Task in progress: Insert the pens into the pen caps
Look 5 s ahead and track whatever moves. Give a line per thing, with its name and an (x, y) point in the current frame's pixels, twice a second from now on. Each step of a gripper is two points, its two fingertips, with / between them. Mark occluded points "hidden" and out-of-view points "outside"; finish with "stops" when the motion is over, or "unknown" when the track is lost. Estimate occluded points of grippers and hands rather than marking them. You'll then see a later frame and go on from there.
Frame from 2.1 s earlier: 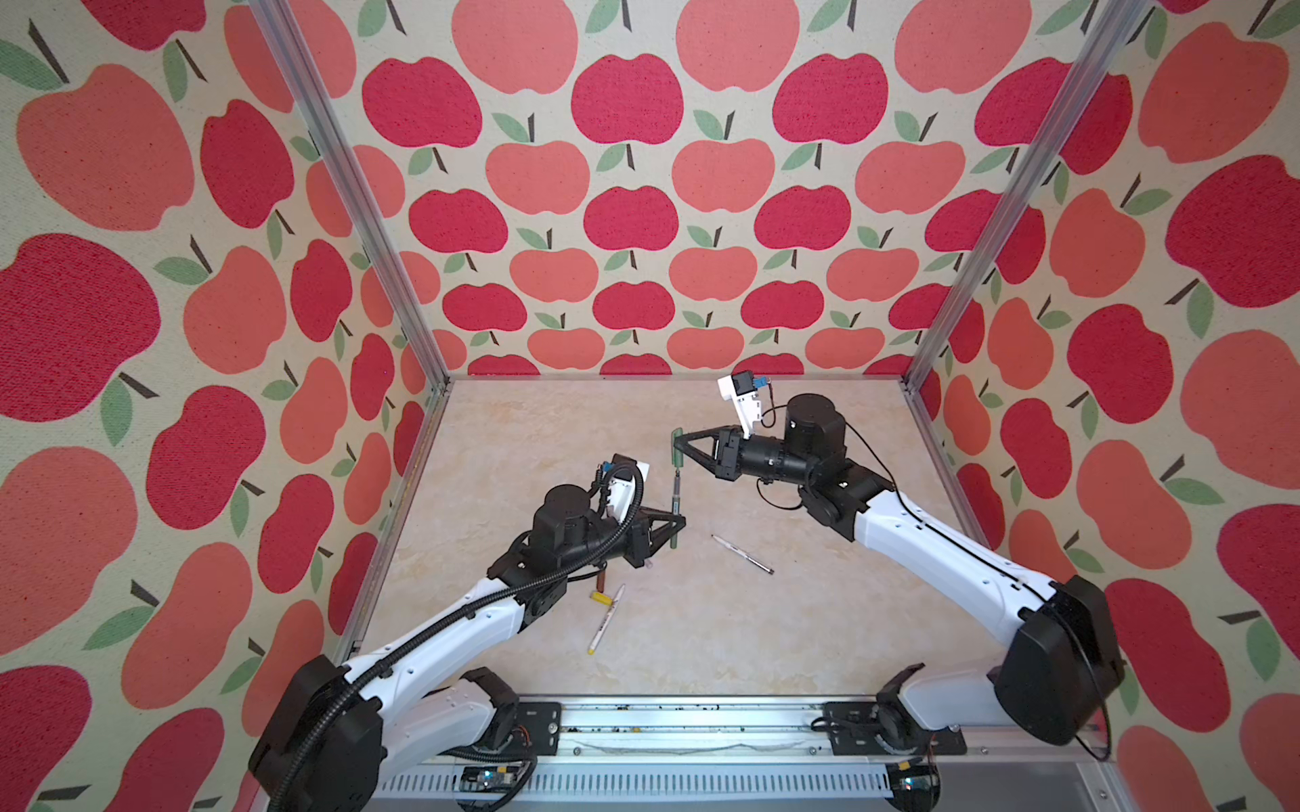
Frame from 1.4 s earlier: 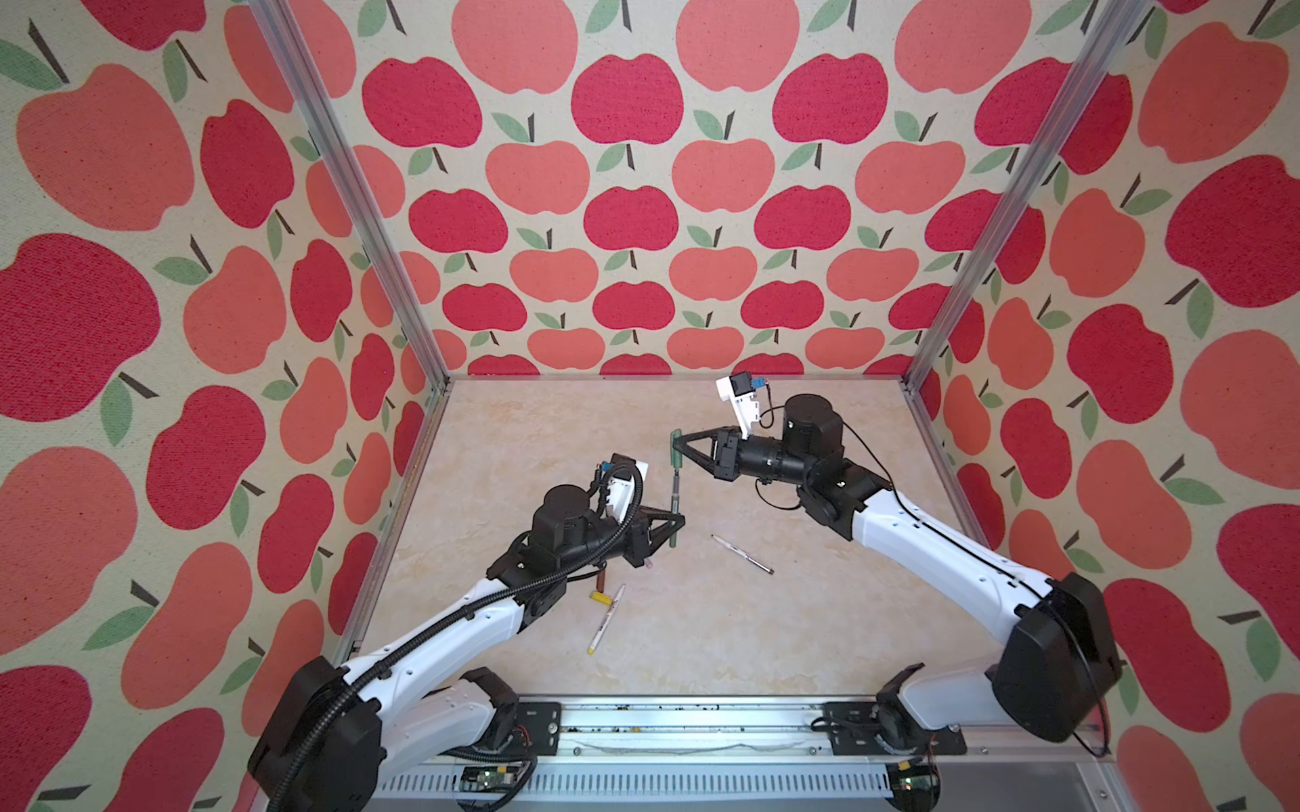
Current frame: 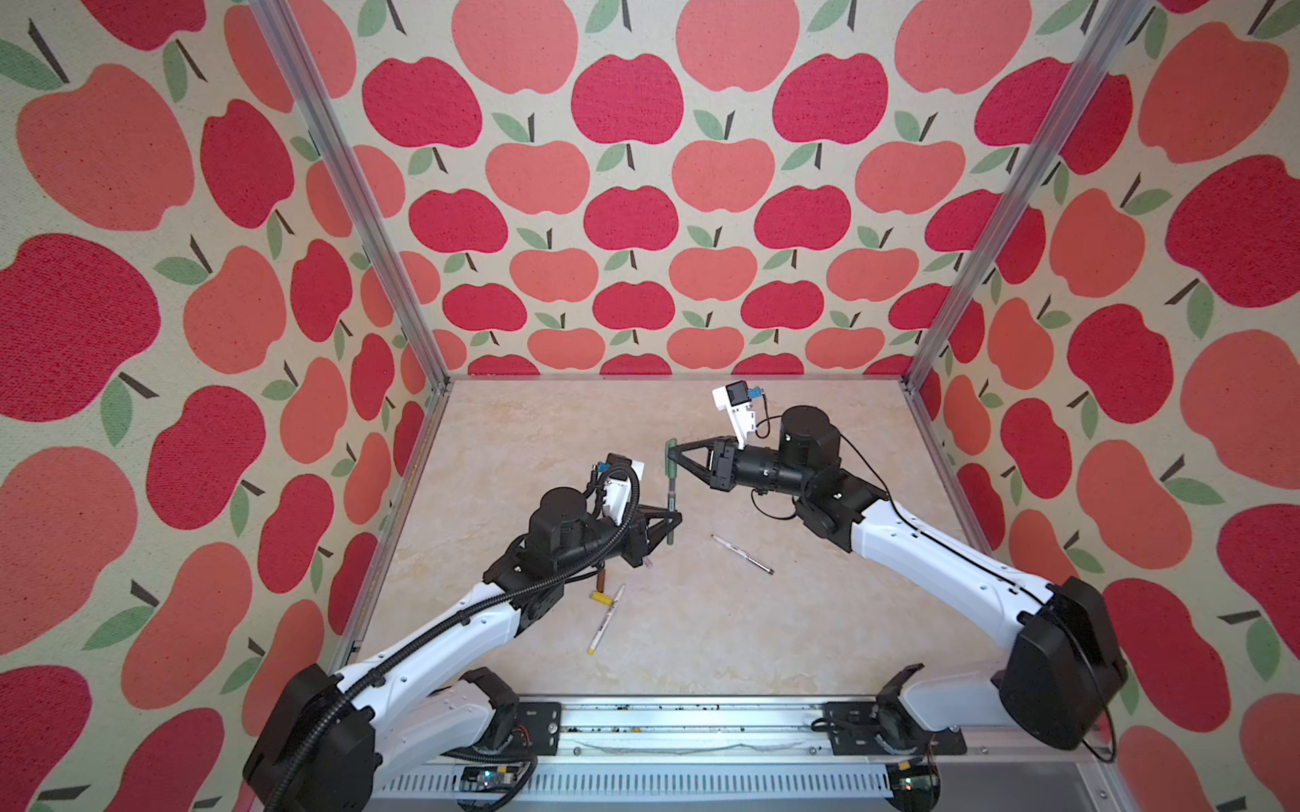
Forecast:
green pen: (670, 507) (668, 506) (665, 503) (663, 500) (666, 495) (670, 489) (670, 480) (660, 470) (648, 491) (672, 499) hidden
left gripper: (676, 514)/(680, 520) (674, 512)/(678, 518) (671, 509)/(675, 516) (669, 506)/(673, 512) (672, 500)/(676, 506) (674, 494)/(678, 500) (675, 485)/(679, 491) (666, 476)/(671, 482) (654, 495)/(660, 501) (674, 503)/(680, 510) (672, 505)/(678, 510)
right gripper: (668, 449)/(668, 455) (668, 451)/(668, 457) (667, 454)/(667, 460) (667, 456)/(667, 462) (670, 452)/(670, 459) (674, 448)/(674, 455) (677, 446)/(675, 455) (695, 450)/(687, 461) (737, 449)/(729, 457) (756, 467)/(747, 475) (770, 467)/(764, 475)

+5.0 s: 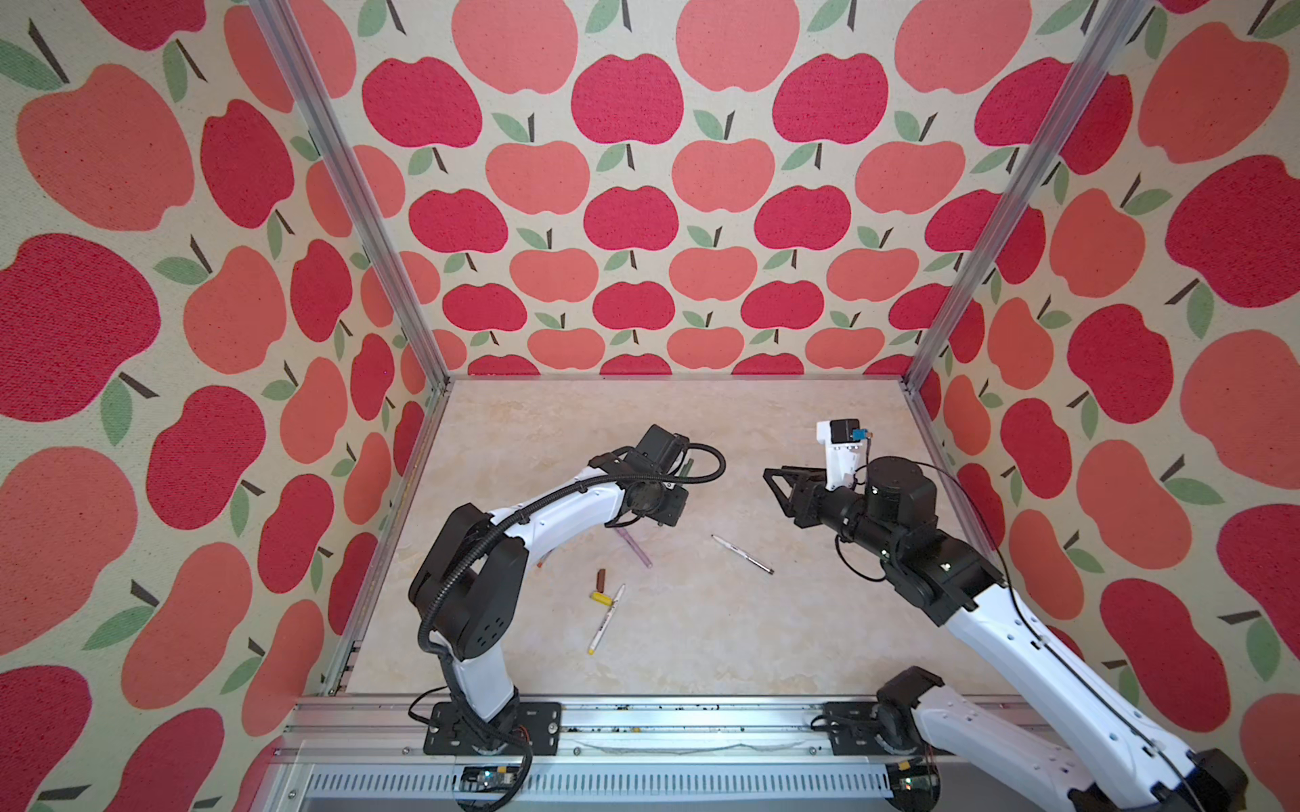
green pen cap: (687, 469) hidden hidden hidden hidden (697, 499) (697, 499) (697, 499) hidden hidden hidden
left gripper: (672, 505)/(678, 510) (672, 510)/(678, 516) (672, 511)/(678, 518) (669, 508)/(680, 520) (652, 486)/(668, 496) (601, 479)/(617, 486) (551, 529)/(565, 538) (569, 574)/(585, 585) (596, 603)/(616, 612) (603, 617)/(617, 620) (617, 615)/(625, 617)
right gripper: (770, 467)/(764, 475) (799, 464)/(790, 470) (807, 465)/(800, 471) (808, 465)/(801, 471) (793, 471)/(785, 477) (742, 498)/(736, 505) (667, 533)/(665, 546) (635, 527)/(637, 543) (663, 502)/(661, 515) (672, 492)/(669, 503) (685, 485)/(681, 495)

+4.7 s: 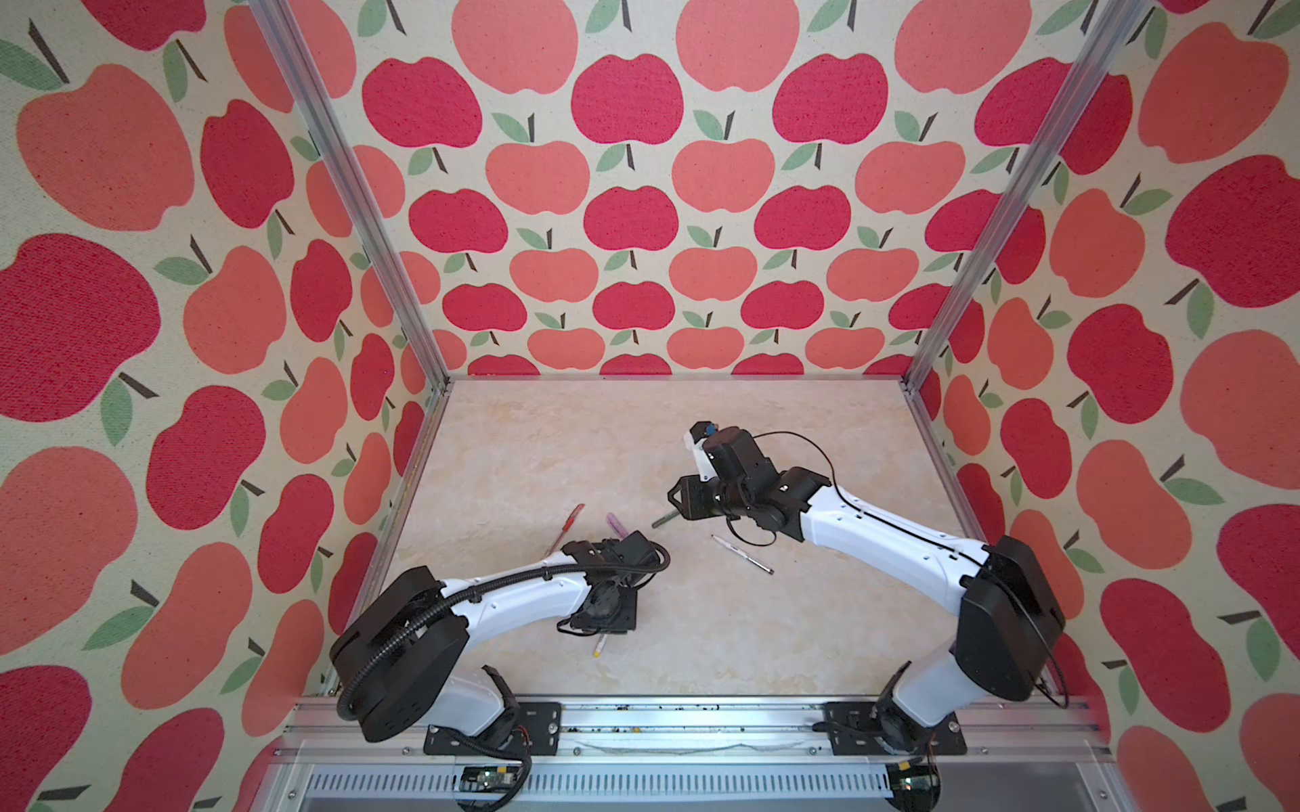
white pen with yellow end: (609, 619) (627, 613) (652, 583) (676, 539) (678, 531) (678, 529) (676, 525) (671, 524) (634, 522) (552, 518) (522, 532)
left gripper: (607, 619)/(615, 621) (624, 613)/(632, 615) (650, 583)/(657, 587) (677, 540)/(682, 546) (680, 533)/(685, 539) (678, 529)/(684, 537) (678, 529)/(682, 537) (676, 532)/(680, 539) (639, 533)/(645, 538) (557, 532)/(566, 535) (526, 543)/(536, 547)
right gripper: (672, 489)/(668, 499) (693, 483)/(689, 492) (709, 478)/(705, 486) (704, 487)/(699, 497) (681, 506)/(676, 518) (670, 514)/(667, 524) (667, 509)/(663, 517) (664, 508)/(660, 517) (655, 522)/(654, 533) (637, 554)/(644, 571) (605, 585)/(601, 603)

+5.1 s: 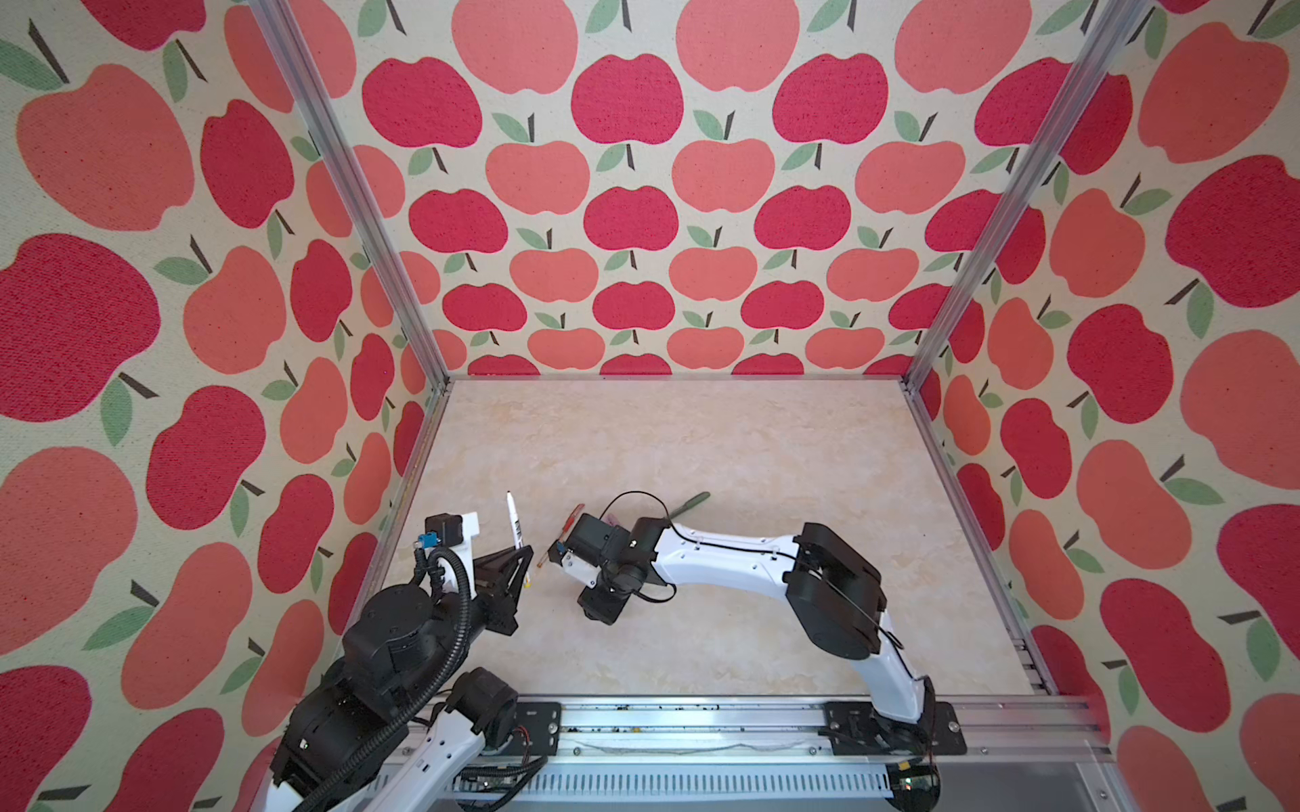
white pen with yellow end: (518, 536) (518, 540) (518, 542) (542, 538) (573, 533) (603, 528) (643, 528) (657, 525) stops
yellow pen cap: hidden hidden hidden hidden hidden (652, 512) (675, 480) (680, 458) (670, 454) (662, 460) (660, 465)
left gripper: (522, 546)/(532, 550) (522, 550)/(532, 554) (522, 552)/(532, 556) (546, 548)/(555, 553) (577, 543)/(584, 548) (607, 538)/(613, 544) (648, 536)/(653, 543) (663, 533)/(668, 541) stops
right gripper: (597, 591)/(591, 609) (601, 593)/(595, 605) (601, 594)/(597, 603) (615, 568)/(611, 576) (631, 533)/(629, 542) (648, 499)/(646, 507) (672, 467)/(670, 476) (678, 448)/(676, 455) (669, 445)/(667, 452) (662, 449)/(660, 457) (658, 453)/(656, 461)

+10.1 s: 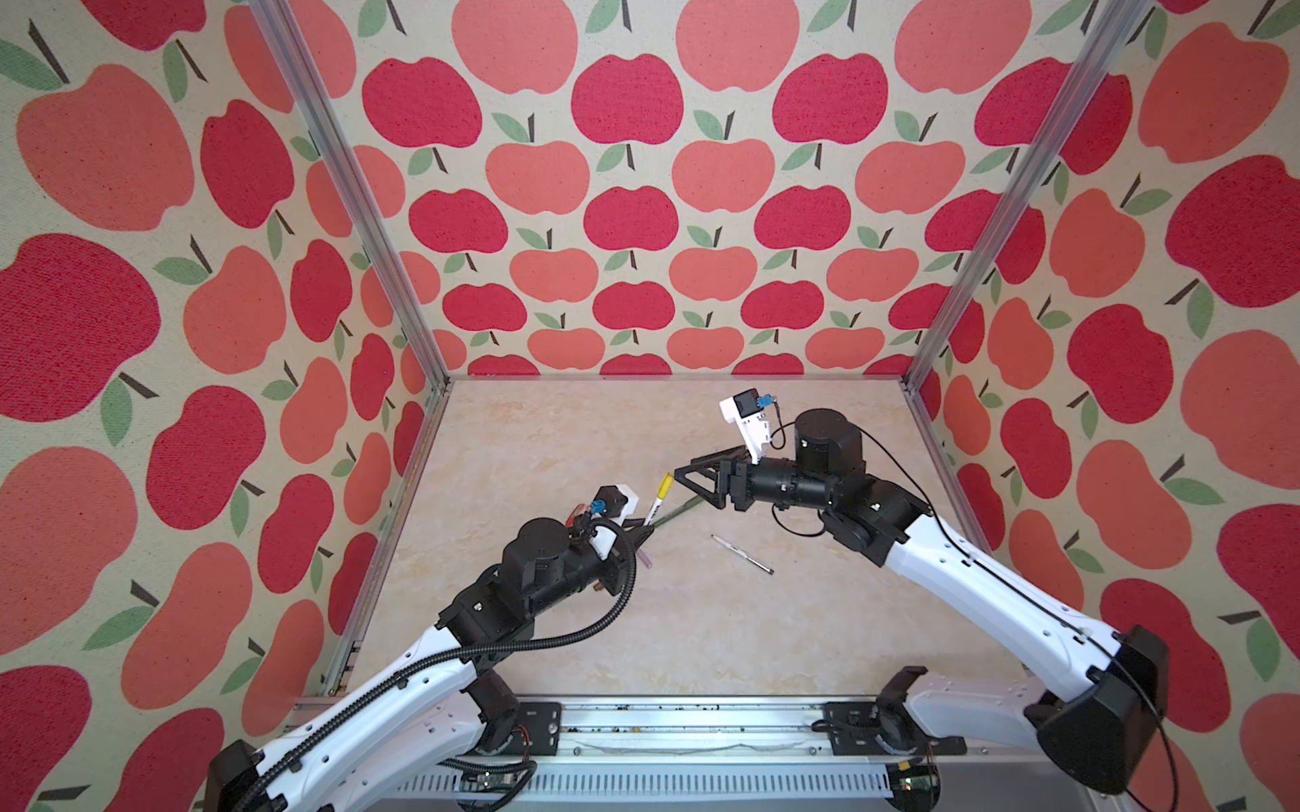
white pen with yellow end: (648, 520) (640, 515) (636, 512) (632, 510) (626, 507) (623, 504) (620, 502) (618, 500) (621, 501) (647, 512) (643, 500)
yellow pen cap: (664, 487) (659, 487) (657, 484) (652, 483) (646, 482) (643, 480) (641, 478) (640, 475) (643, 476) (669, 484) (662, 470)
left gripper: (648, 524)/(654, 530) (642, 517)/(649, 523) (637, 513)/(645, 519) (632, 510)/(640, 516) (626, 507)/(634, 513) (623, 504)/(631, 511) (620, 502)/(628, 508) (618, 500)/(626, 506) (620, 502)/(628, 508) (642, 513)/(650, 521) (636, 502)/(645, 509)
right gripper: (685, 463)/(674, 475) (664, 468)/(657, 477) (657, 466)/(652, 474) (652, 464)/(648, 472) (646, 463)/(642, 471) (643, 462)/(639, 470) (641, 461)/(638, 469) (638, 461)/(636, 467) (643, 460)/(640, 466) (679, 454)/(674, 462) (715, 461)/(708, 469)

